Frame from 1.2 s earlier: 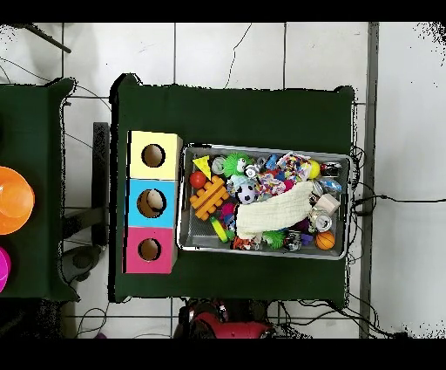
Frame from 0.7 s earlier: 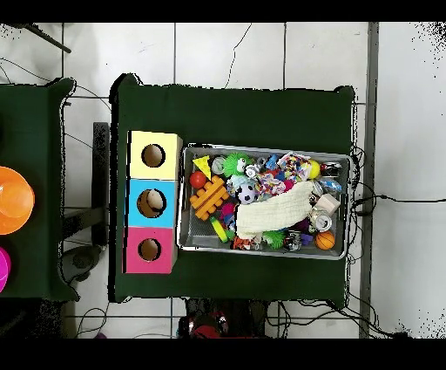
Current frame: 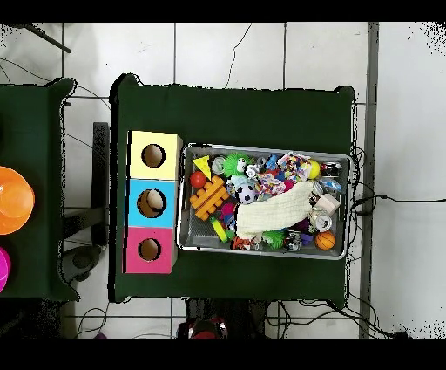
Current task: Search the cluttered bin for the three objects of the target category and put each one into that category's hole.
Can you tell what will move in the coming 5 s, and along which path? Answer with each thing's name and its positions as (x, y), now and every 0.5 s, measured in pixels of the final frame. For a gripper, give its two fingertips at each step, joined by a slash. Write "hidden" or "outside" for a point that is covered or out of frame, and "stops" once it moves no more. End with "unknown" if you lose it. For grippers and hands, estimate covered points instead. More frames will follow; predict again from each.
gripper: (202, 317)/(215, 315) (203, 317)/(216, 314) (206, 310)/(218, 307) (212, 299)/(224, 297) (217, 292)/(229, 289) (220, 286)/(231, 283) (219, 286)/(231, 284) (222, 287)/(234, 284) (225, 288)/(237, 285) (224, 290)/(236, 287) (222, 295)/(234, 291)

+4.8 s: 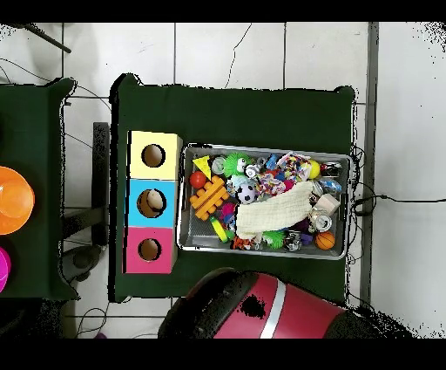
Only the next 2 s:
gripper: (223, 292)/(235, 289) (224, 295)/(236, 292) (233, 294)/(244, 291) (240, 288)/(252, 285) (240, 289)/(251, 285)

